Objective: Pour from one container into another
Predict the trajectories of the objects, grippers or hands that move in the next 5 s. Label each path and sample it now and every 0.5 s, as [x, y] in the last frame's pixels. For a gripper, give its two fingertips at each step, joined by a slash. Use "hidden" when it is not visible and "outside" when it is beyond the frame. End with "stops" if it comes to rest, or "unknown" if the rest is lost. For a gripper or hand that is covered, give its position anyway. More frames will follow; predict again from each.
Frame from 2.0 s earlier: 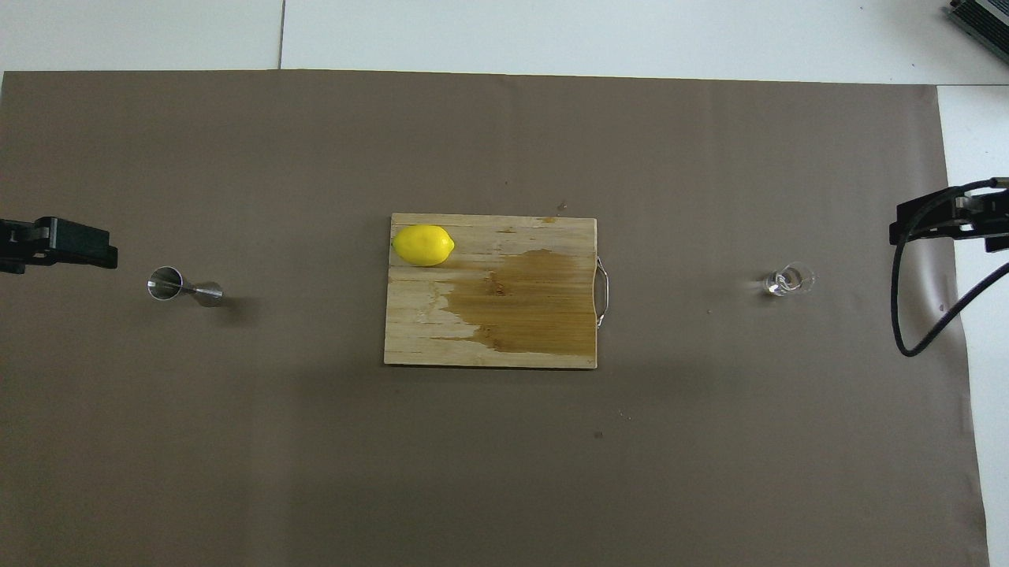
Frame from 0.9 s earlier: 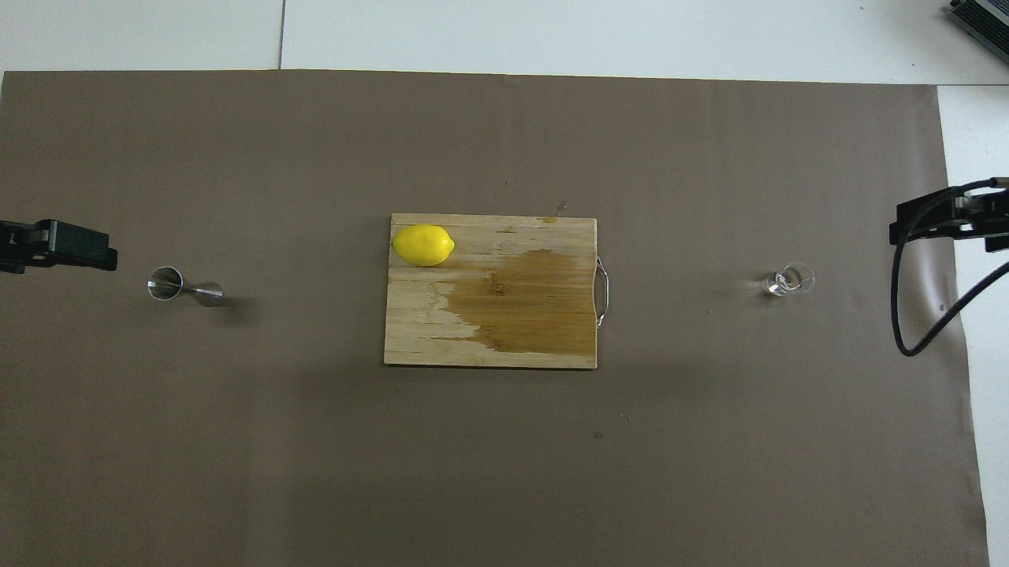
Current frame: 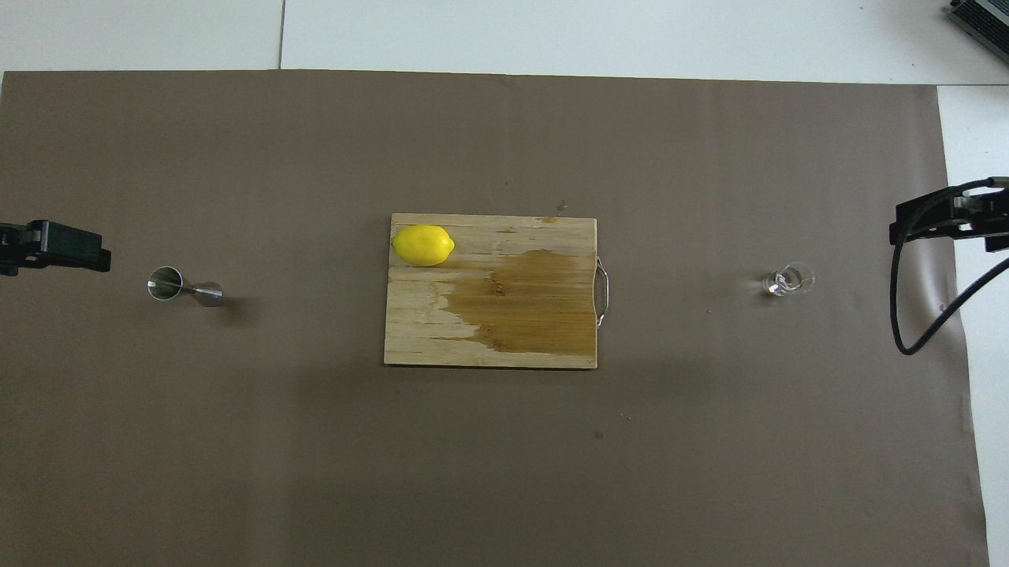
robot's left gripper: [98, 261]/[10, 267] [79, 272]/[1, 287] [56, 300]/outside [59, 303]/[12, 365] [54, 293]/[11, 369] [59, 286]/[21, 360] [45, 247]/[22, 320] [61, 226]/[49, 294] [75, 245]/[67, 310] [121, 256]/[116, 317] [129, 258]/[127, 318]

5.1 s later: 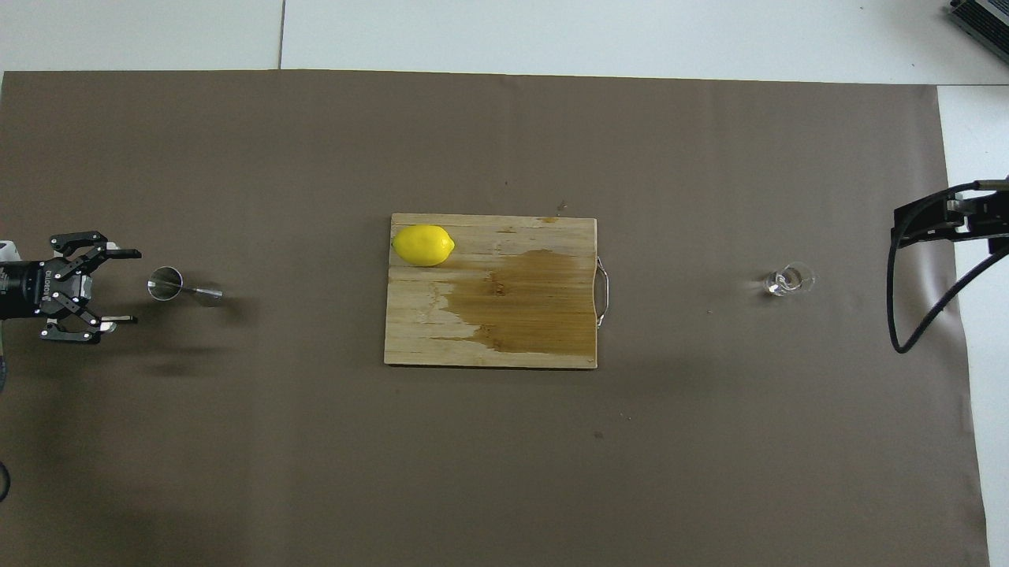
robot's left gripper: [129, 257]/[128, 317] [145, 257]/[145, 316] [162, 263]/[162, 321] [169, 263]/[168, 322] [174, 261]/[173, 320] [177, 257]/[176, 317] [175, 257]/[174, 317] [174, 256]/[173, 315] [177, 258]/[178, 308] [179, 260]/[179, 305] [180, 267]/[181, 296]

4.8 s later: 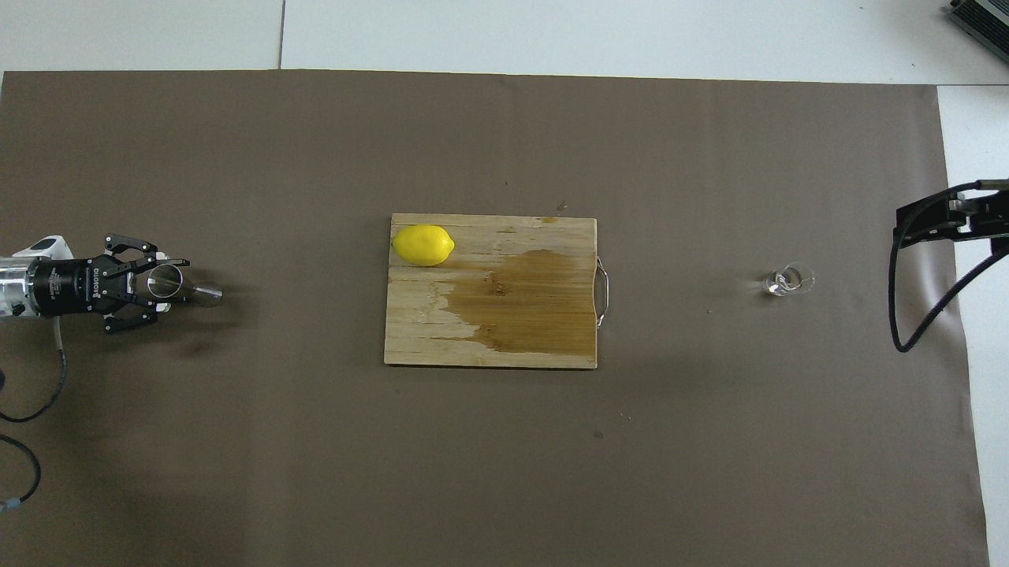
steel jigger: [183, 287] [182, 285] [179, 276] [205, 258] [259, 243] [317, 243] [358, 254] [386, 268] [442, 273] [480, 272] [490, 274]
robot's left gripper: [180, 264]/[181, 299] [180, 266]/[181, 296] [177, 254]/[179, 285] [206, 235]/[207, 267] [291, 217]/[290, 250] [345, 225]/[342, 257] [377, 238]/[372, 271] [402, 253]/[398, 287] [460, 254]/[457, 288] [499, 252]/[498, 285] [502, 259]/[502, 290]
robot's right gripper: [994, 242]/[902, 237] [994, 242]/[902, 237] [994, 243]/[902, 237] [998, 243]/[906, 237] [998, 243]/[907, 237] [1006, 243]/[914, 238] [1007, 243]/[917, 239] outside/[926, 240] outside/[934, 240] stops

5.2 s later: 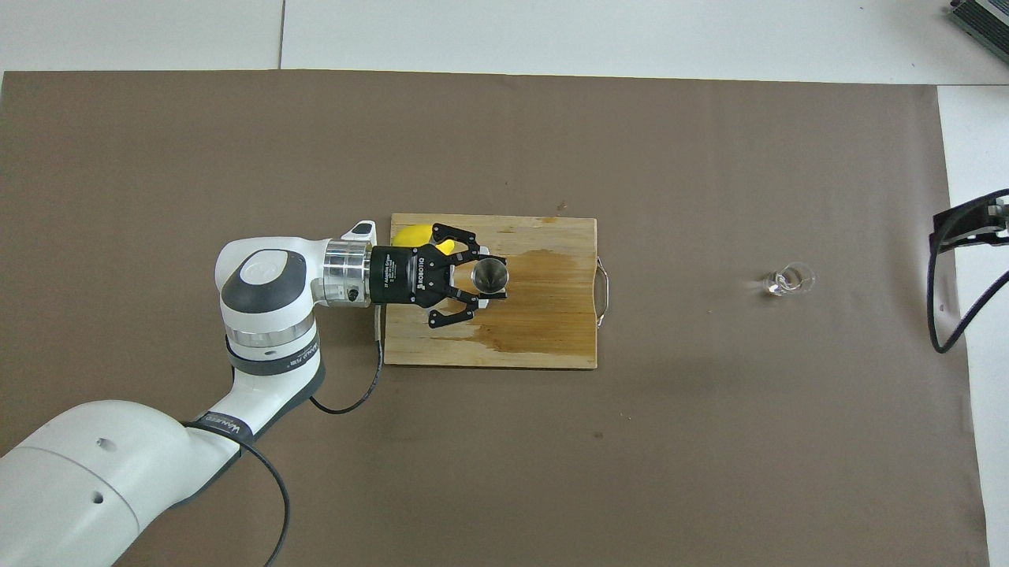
robot's left gripper: [505, 259]/[505, 290] [507, 259]/[508, 290] [503, 261]/[503, 291] [508, 264]/[509, 294] [508, 264]/[509, 293] [507, 261]/[508, 295] [499, 246]/[501, 306] [499, 246]/[501, 306] [497, 236]/[499, 297] [479, 219]/[479, 285] [390, 206]/[379, 276]
robot's right gripper: outside/[940, 243] outside/[942, 244] outside/[942, 245] outside/[942, 245] outside/[942, 245] outside/[942, 245] outside/[942, 245] outside/[942, 245] outside/[942, 246] outside/[932, 245] [1005, 249]/[919, 244]

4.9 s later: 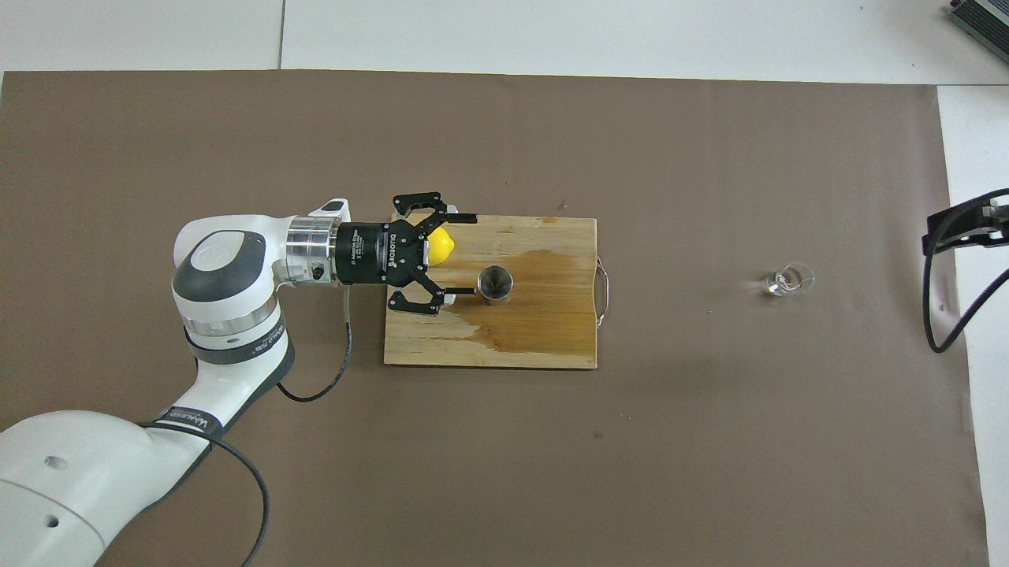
robot's left gripper: [408, 208]/[399, 278] [309, 198]/[284, 264] [240, 205]/[190, 246] [216, 206]/[147, 223] [172, 219]/[89, 232] [147, 224]/[59, 235] [102, 268]/[5, 280] [117, 325]/[22, 336] [114, 346]/[24, 360] [108, 324]/[18, 338] [121, 319]/[33, 331]
robot's right gripper: [1007, 249]/[920, 244] [998, 250]/[914, 243] [1000, 257]/[917, 250] [996, 243]/[922, 253] outside/[982, 264] [973, 242]/[959, 281] [928, 244]/[925, 291] [891, 250]/[895, 298] [852, 254]/[857, 302] [821, 249]/[826, 299] [801, 248]/[806, 298]

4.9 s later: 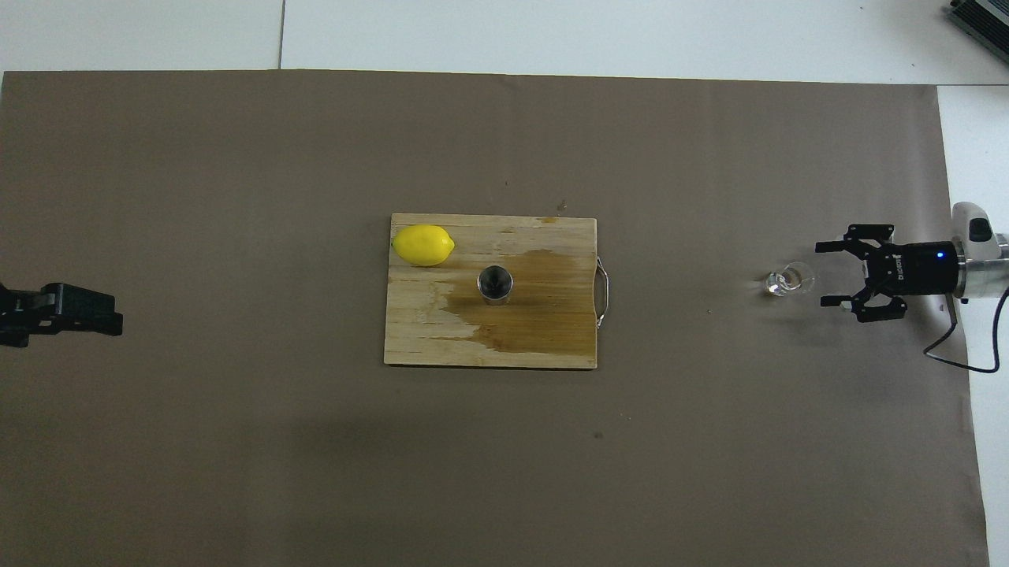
small clear glass: [788, 282] [788, 282] [788, 282] [788, 282] [788, 282] [787, 281] [787, 280] [786, 279] [785, 275] [790, 260] [803, 234]
robot's left gripper: [121, 322]/[33, 334] [115, 303]/[24, 314] [113, 300]/[22, 311] [111, 301]/[20, 313] [109, 301]/[18, 311] [107, 292]/[17, 300] [102, 273]/[12, 281] [105, 278]/[14, 286] [118, 290]/[28, 297] [107, 290]/[17, 299] [108, 291]/[17, 299]
robot's right gripper: [802, 248]/[807, 298] [797, 248]/[802, 299] [792, 246]/[797, 296] [789, 247]/[794, 298] [787, 248]/[791, 294] [775, 250]/[779, 292] [775, 250]/[779, 293] [773, 251]/[777, 290] [771, 257]/[773, 283] [776, 246]/[778, 273] [789, 214]/[792, 245]

